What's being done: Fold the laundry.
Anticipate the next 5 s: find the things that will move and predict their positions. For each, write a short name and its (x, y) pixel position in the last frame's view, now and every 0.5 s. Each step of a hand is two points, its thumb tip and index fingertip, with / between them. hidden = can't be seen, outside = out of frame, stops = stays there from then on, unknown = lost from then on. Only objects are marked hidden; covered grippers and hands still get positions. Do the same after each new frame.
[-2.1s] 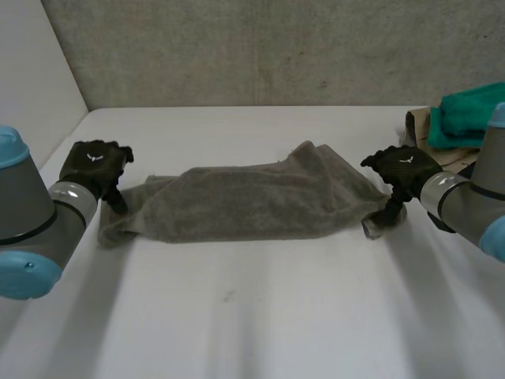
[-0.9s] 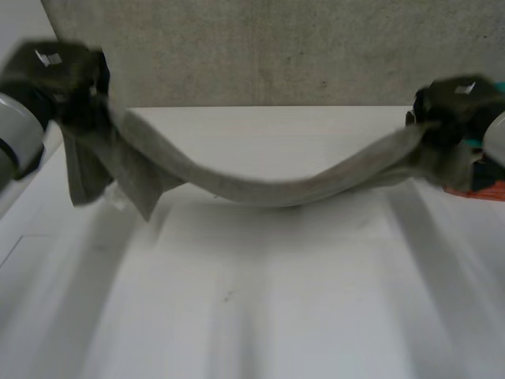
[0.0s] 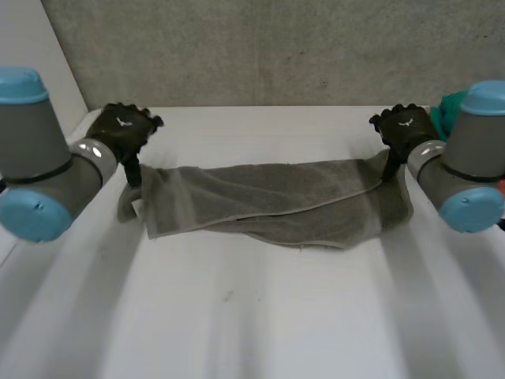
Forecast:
grey towel: (271, 201) (271, 201) (276, 200) (241, 162) (215, 128) (249, 137) (249, 216) (249, 216) (260, 222) (297, 67) (286, 117)
left robot hand: (135, 185)/(160, 124) (154, 220)/(178, 185) (153, 176)/(167, 157) (153, 85)/(178, 60) (126, 66)/(137, 36) (144, 140)/(149, 121) (137, 217)/(157, 171) (148, 238)/(166, 207) (114, 221)/(124, 205) outside outside
right robot hand: (387, 178)/(372, 122) (390, 235)/(362, 178) (396, 212)/(369, 152) (329, 232)/(298, 178) (331, 140)/(326, 120) (339, 153)/(327, 136) (362, 216)/(338, 166) (381, 198)/(360, 174) (432, 226)/(415, 211) outside outside

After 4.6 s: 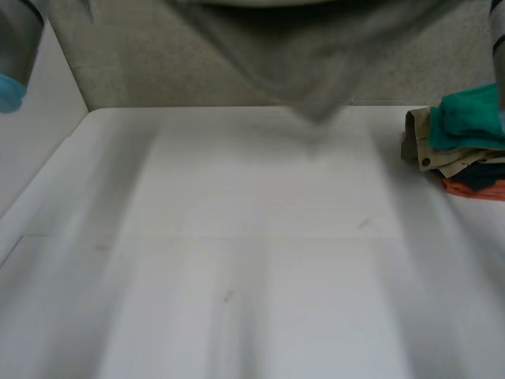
grey towel: (304, 36) (282, 138) (267, 199) (268, 215) (261, 180) (253, 153) (249, 165) (248, 195) (247, 195) (248, 197) (253, 215)
left robot hand: outside outside (155, 238)/(177, 196) (154, 258)/(177, 226) (129, 155)/(144, 135) (122, 125)/(133, 107) (129, 195)/(142, 172) (136, 252)/(159, 208) (139, 255)/(161, 210) (161, 241)/(170, 224) (126, 250)/(144, 233)
right robot hand: outside outside (420, 206)/(411, 192) (433, 232)/(419, 220) (433, 162)/(419, 148) (413, 140)/(402, 124) (397, 194)/(387, 178) (410, 215)/(401, 201) (404, 223)/(394, 207) (410, 223)/(400, 207) (420, 235)/(404, 217)

